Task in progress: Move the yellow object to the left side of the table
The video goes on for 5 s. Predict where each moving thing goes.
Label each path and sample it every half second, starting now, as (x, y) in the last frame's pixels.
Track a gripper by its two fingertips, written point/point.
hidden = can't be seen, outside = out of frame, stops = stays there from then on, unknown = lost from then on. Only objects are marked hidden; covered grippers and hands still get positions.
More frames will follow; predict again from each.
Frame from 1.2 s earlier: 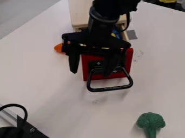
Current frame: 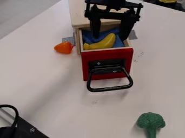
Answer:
black robot gripper: (96, 38)/(123, 40) (90, 46)/(115, 46) (85, 51)/(109, 50) (79, 48)/(103, 50) (76, 42)/(100, 46) (81, 32)/(106, 36) (83, 35)/(107, 38) (83, 39)/(106, 43) (83, 41)/(106, 46) (83, 43)/(107, 48) (83, 48)/(107, 51)

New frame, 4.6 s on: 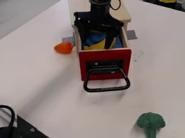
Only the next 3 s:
yellow toy banana: (102, 43) (101, 44) (98, 46) (93, 48) (77, 49) (59, 50) (40, 50)
red drawer with black handle: (104, 56) (104, 56) (104, 56) (103, 59) (103, 60) stops
black robot gripper: (83, 43)/(107, 48) (83, 49)/(107, 51) (85, 51)/(106, 53) (84, 53)/(101, 54) (69, 54)/(85, 56) (50, 56)/(66, 57) (32, 57)/(47, 58)

